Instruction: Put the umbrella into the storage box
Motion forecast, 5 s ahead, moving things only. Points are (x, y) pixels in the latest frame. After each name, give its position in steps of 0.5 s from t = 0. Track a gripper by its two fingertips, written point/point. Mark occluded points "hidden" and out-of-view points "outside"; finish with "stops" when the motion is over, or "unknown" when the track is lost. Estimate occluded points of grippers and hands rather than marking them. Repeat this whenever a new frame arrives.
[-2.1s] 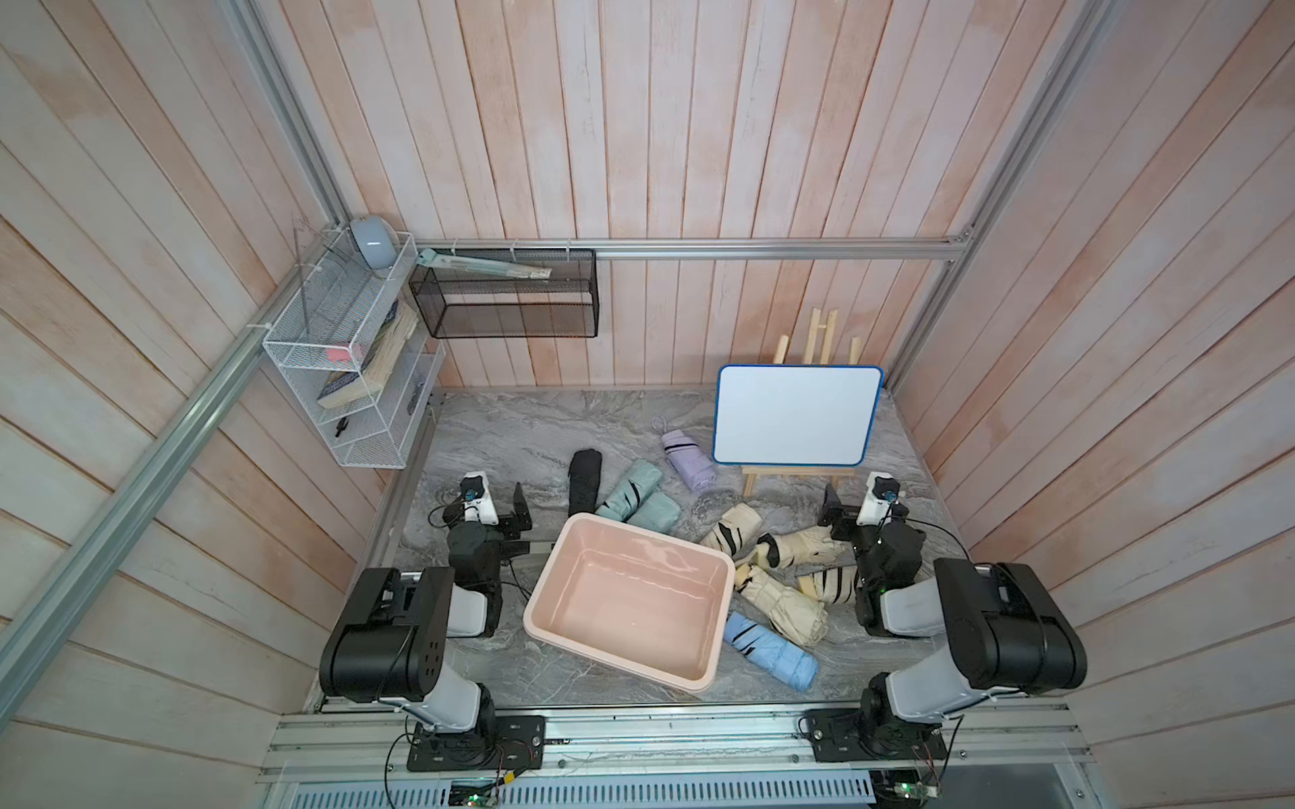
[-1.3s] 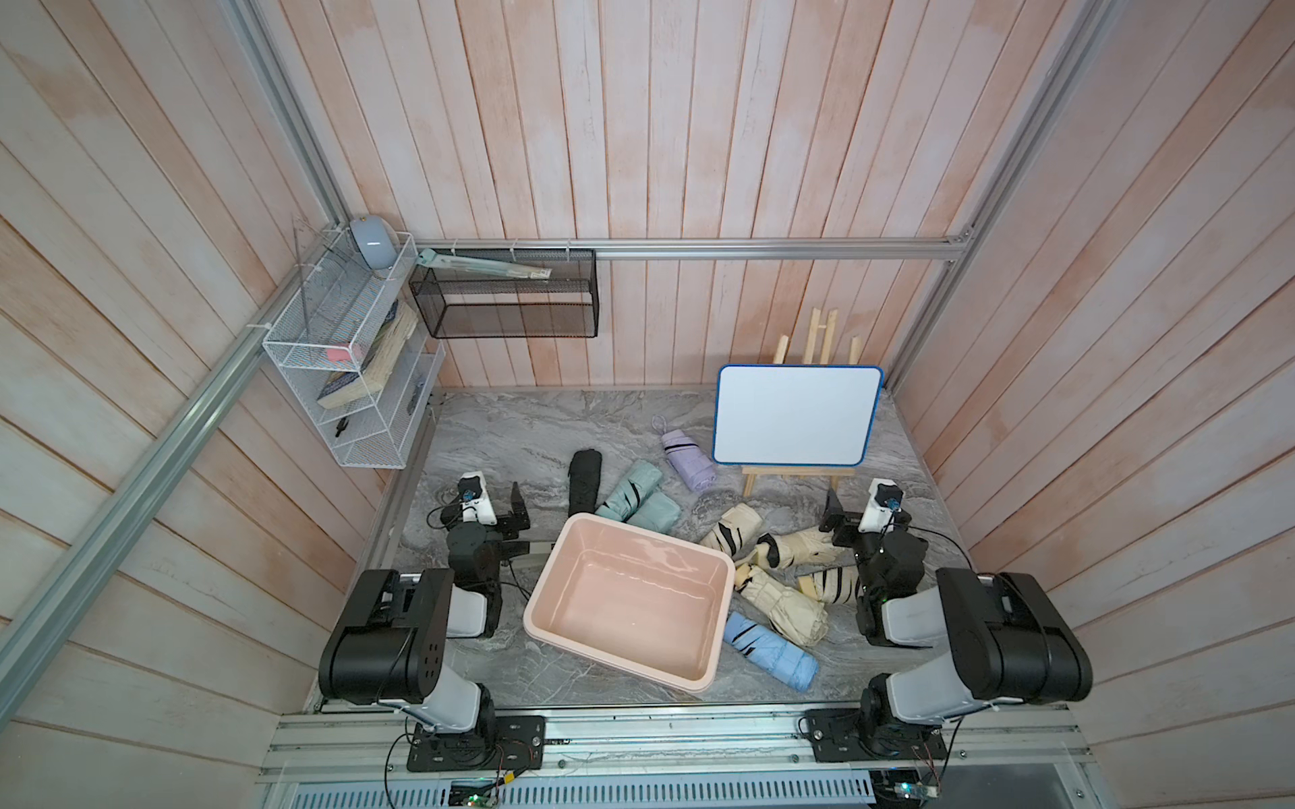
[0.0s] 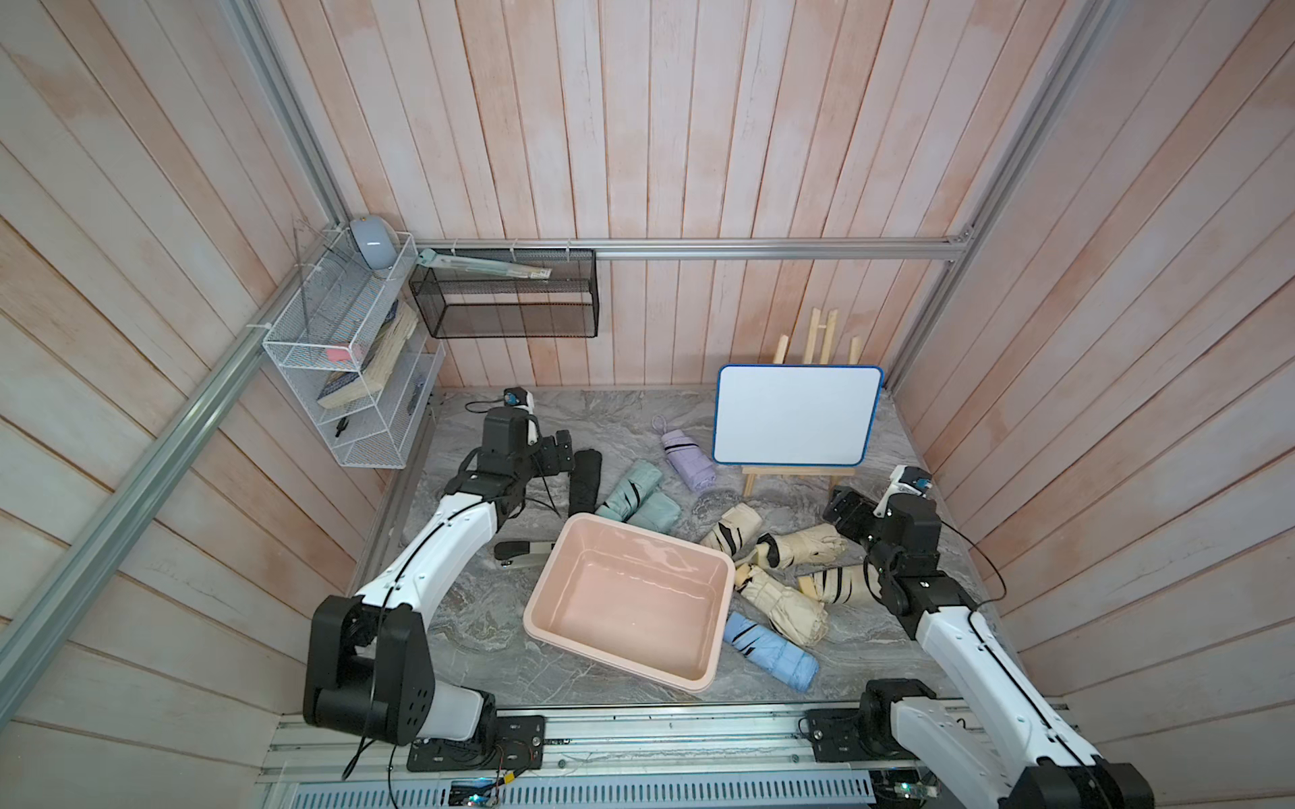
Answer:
black folded umbrella: (585, 483) (585, 483) (585, 483) (585, 483) (581, 471) (572, 439) (580, 409) (599, 420) (609, 425) stops
robot's left gripper: (521, 446)/(569, 440) (552, 441)/(596, 438) (567, 450)/(609, 449) (573, 467)/(612, 468) (578, 466)/(601, 467) (566, 429)/(589, 430) (552, 368)/(574, 353) (570, 417)/(575, 393) (583, 418)/(581, 394) (587, 421)/(583, 397) (587, 431)/(580, 384)
robot's right gripper: (837, 485)/(876, 506) (821, 484)/(861, 507) (822, 484)/(863, 508) (823, 484)/(863, 508) (826, 485)/(866, 509) (802, 473)/(843, 490) (760, 449)/(799, 448) (677, 451)/(707, 438) (624, 447)/(655, 432) (613, 430)/(633, 418) (611, 430)/(619, 424)

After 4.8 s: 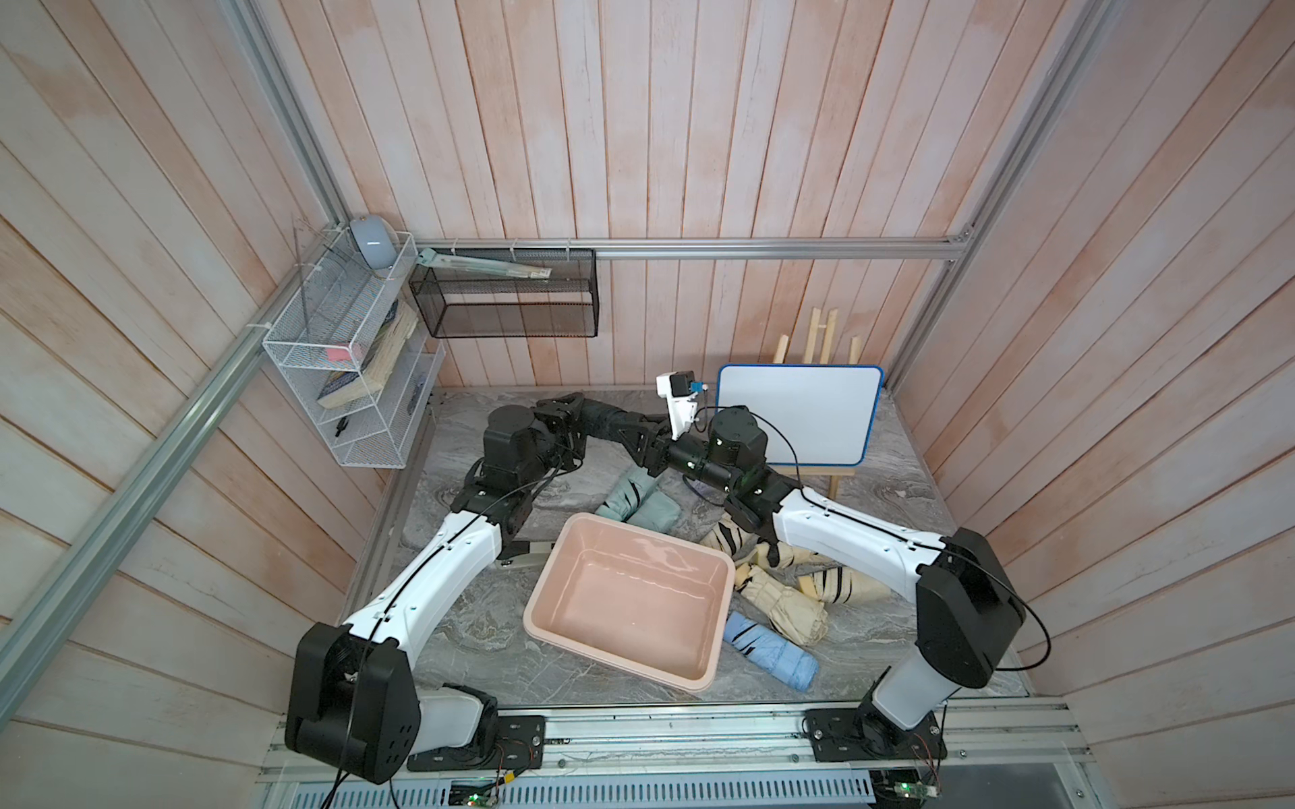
black folded umbrella: (611, 425) (611, 425) (643, 417) (647, 447) (648, 461) (650, 465) (651, 476) (629, 513) (615, 544) (605, 571) (596, 599)
robot's left gripper: (587, 421)/(582, 395) (577, 438)/(574, 389) (527, 413)/(578, 395) (608, 435)/(639, 488) (626, 444)/(647, 499) (632, 451)/(648, 489) (633, 465)/(645, 493) (615, 509)/(634, 533) (598, 559)/(624, 572) (584, 582)/(610, 594) (584, 592)/(610, 599)
robot's right gripper: (611, 428)/(620, 422) (613, 428)/(622, 423) (649, 417)/(660, 415) (656, 445)/(666, 443) (649, 465)/(658, 462) (649, 467)/(658, 464) (651, 469)/(666, 465) (721, 435)/(746, 443) (747, 432)/(773, 443) (764, 439)/(792, 451) (773, 439)/(801, 452)

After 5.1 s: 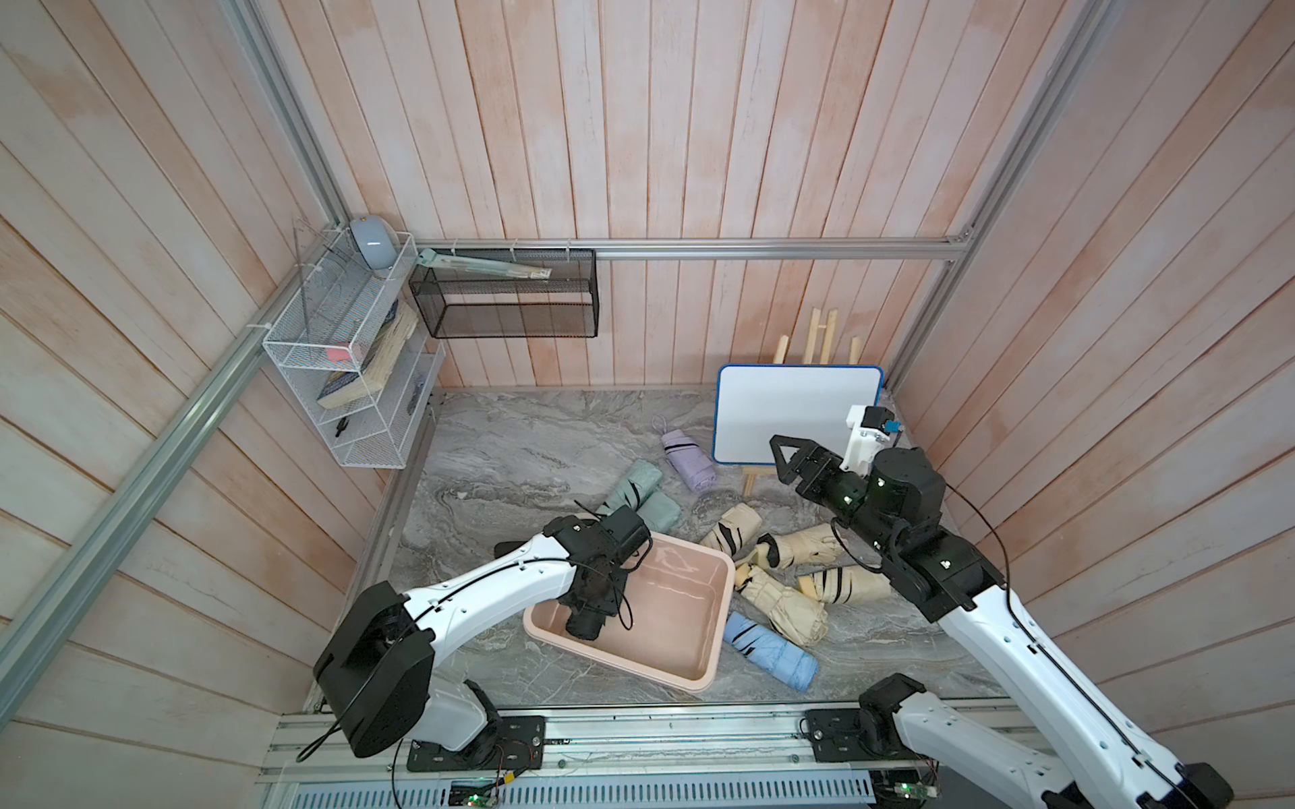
plain beige folded umbrella: (783, 605) (783, 605) (783, 605) (783, 605) (783, 605) (783, 605) (782, 605) (781, 605) (777, 603) (787, 589) (771, 573)
robot's left gripper: (583, 596)/(609, 602) (562, 601)/(596, 606) (566, 574)/(610, 582) (540, 504)/(587, 500) (552, 478)/(596, 474) (552, 474)/(592, 465) (542, 477)/(581, 465) (541, 476)/(578, 461) (546, 471)/(580, 455) (546, 474)/(585, 461) (535, 511)/(580, 505)
robot's right gripper: (774, 439)/(803, 452) (773, 441)/(802, 454) (772, 441)/(801, 454) (740, 475)/(772, 484) (747, 557)/(788, 562) (744, 579)/(791, 579) (743, 590)/(788, 583) (741, 594)/(775, 587) (744, 580)/(766, 577) (760, 558)/(783, 560) (758, 531)/(778, 540)

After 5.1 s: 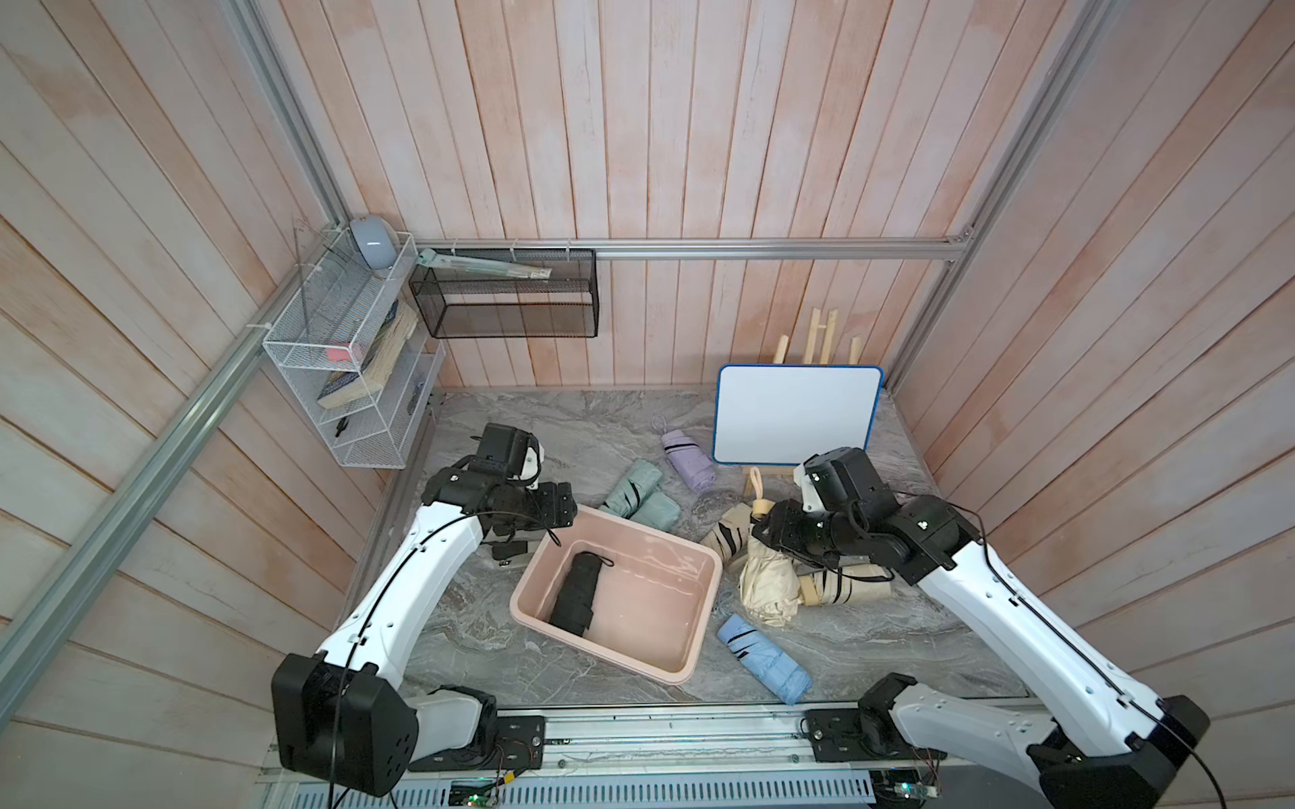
plain beige folded umbrella: (767, 568) (703, 564) (627, 564) (631, 580) (636, 587) stops
pink storage box: (617, 593) (618, 593) (619, 593) (639, 578) stops
robot's left gripper: (532, 517)/(576, 511) (537, 531)/(567, 526) (545, 546)/(559, 543) (552, 564)/(561, 560) (550, 573)/(566, 562) (541, 560)/(566, 542) (535, 562)/(560, 542) (534, 566)/(561, 545) (531, 574)/(562, 555) (525, 528)/(554, 507) (527, 518)/(555, 497)
robot's right gripper: (752, 530)/(772, 539) (681, 510)/(698, 521) (620, 523)/(639, 535) (624, 541)/(645, 549) (616, 546)/(639, 548) (618, 569)/(640, 568) (611, 578)/(640, 576) (601, 563)/(642, 562) (731, 519)/(771, 530) (772, 594)/(811, 610) (743, 652)/(789, 654)

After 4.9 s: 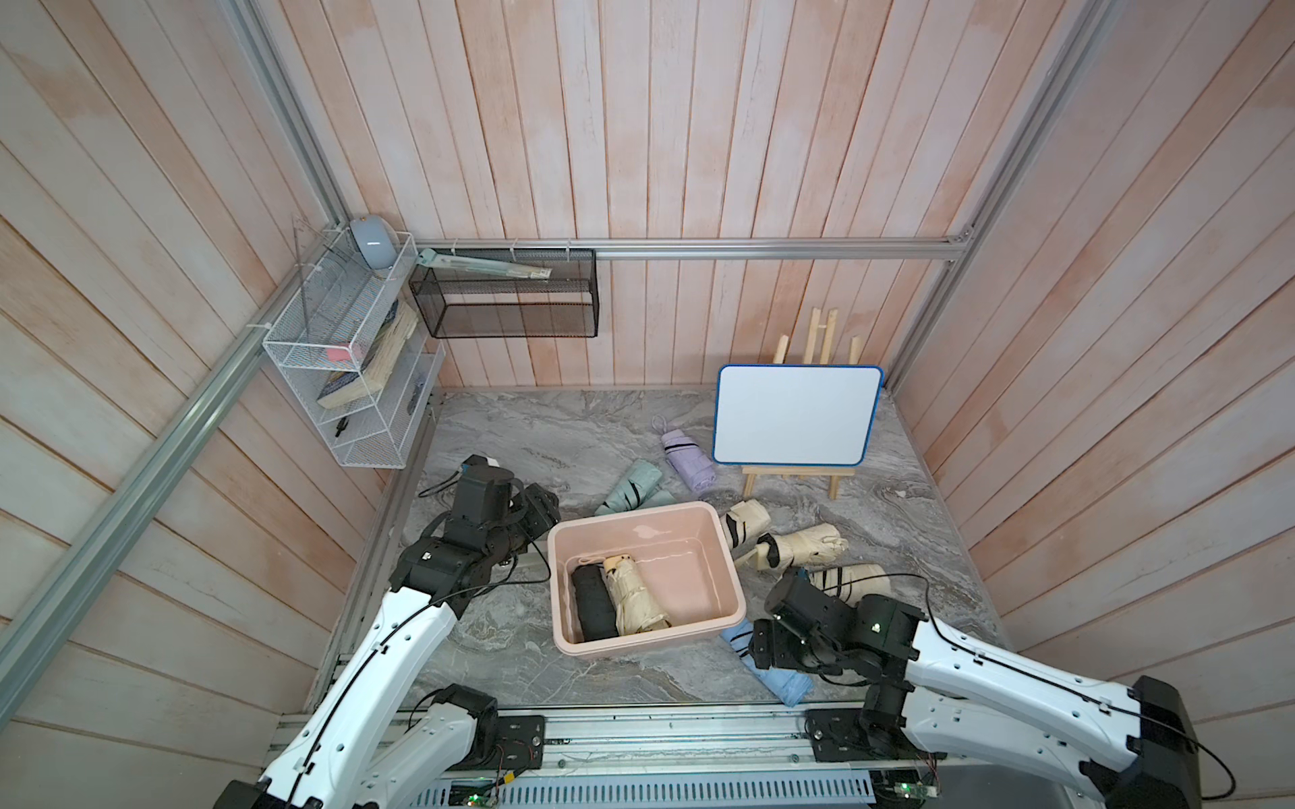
light blue folded umbrella: (767, 661) (763, 665) (759, 667) (757, 667) (765, 662) (778, 654) (781, 623) (770, 557) (704, 536) (675, 560) (667, 580)
robot's left gripper: (527, 520)/(556, 499) (526, 523)/(553, 501) (526, 525)/(553, 503) (527, 529)/(553, 506) (526, 529)/(553, 506) (528, 540)/(554, 518) (527, 566)/(554, 543) (542, 581)/(568, 560) (546, 582)/(567, 566) stops
robot's right gripper: (747, 644)/(793, 649) (735, 666)/(779, 665) (736, 659)/(784, 662) (731, 652)/(774, 655) (731, 652)/(764, 654) (752, 648)/(778, 656) (781, 610)/(805, 623) (763, 544)/(788, 551) (683, 528)/(706, 530) (656, 551)/(678, 551) (645, 574)/(667, 574)

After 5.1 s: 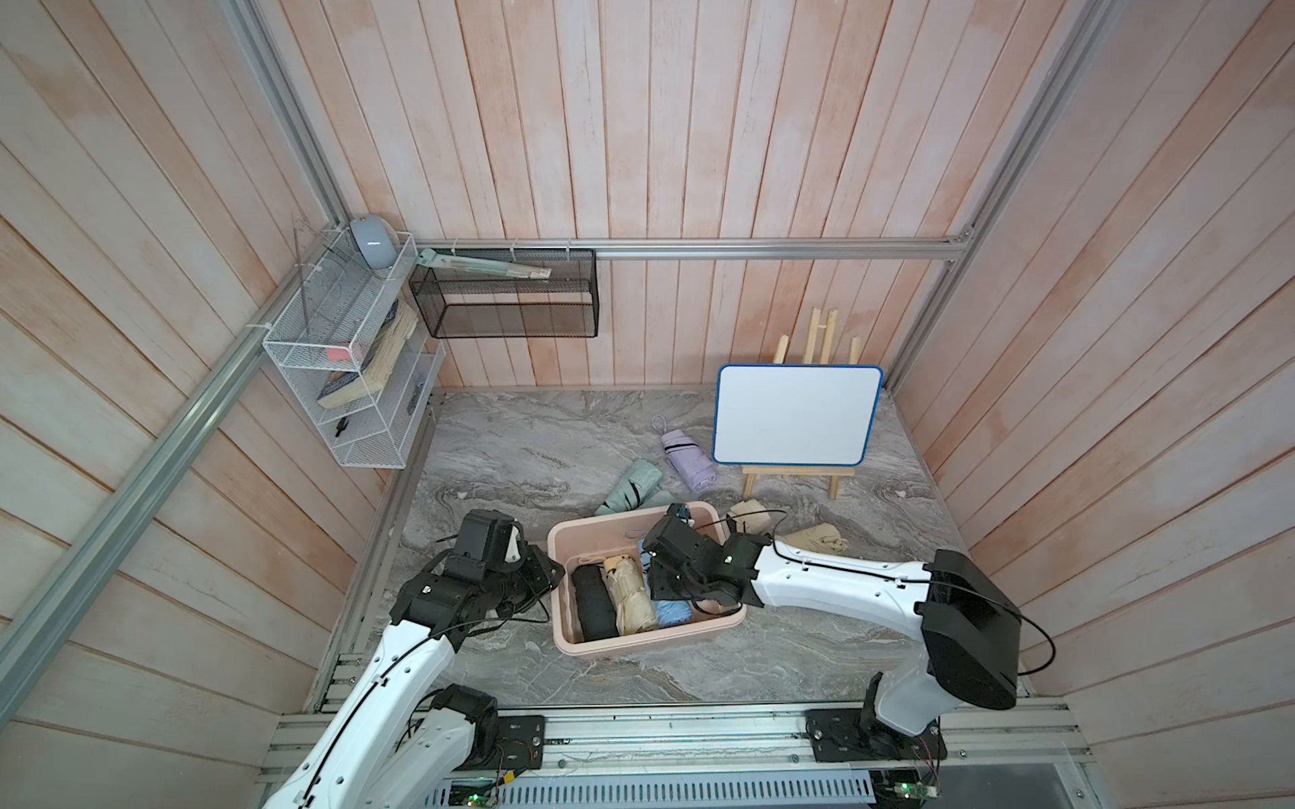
beige umbrella with black trim: (797, 548) (797, 548) (797, 548) (797, 548) (797, 548) (797, 548) (797, 548) (797, 548) (793, 546) (797, 531) (795, 487)
robot's left gripper: (551, 581)/(563, 571) (553, 582)/(564, 574) (549, 572)/(560, 566) (541, 570)/(550, 566) (509, 552)/(546, 537) (489, 487)/(529, 473) (489, 461)/(531, 450) (488, 460)/(529, 449) (479, 464)/(519, 450) (485, 497)/(522, 477) (495, 516)/(529, 494)
robot's right gripper: (647, 576)/(669, 576) (645, 579)/(673, 578) (630, 561)/(672, 557) (690, 492)/(732, 495) (764, 513)/(803, 530) (774, 523)/(810, 500) (793, 568)/(802, 520) (794, 561)/(800, 518) (786, 561)/(790, 530) (791, 549)/(796, 527) (789, 500)/(805, 484)

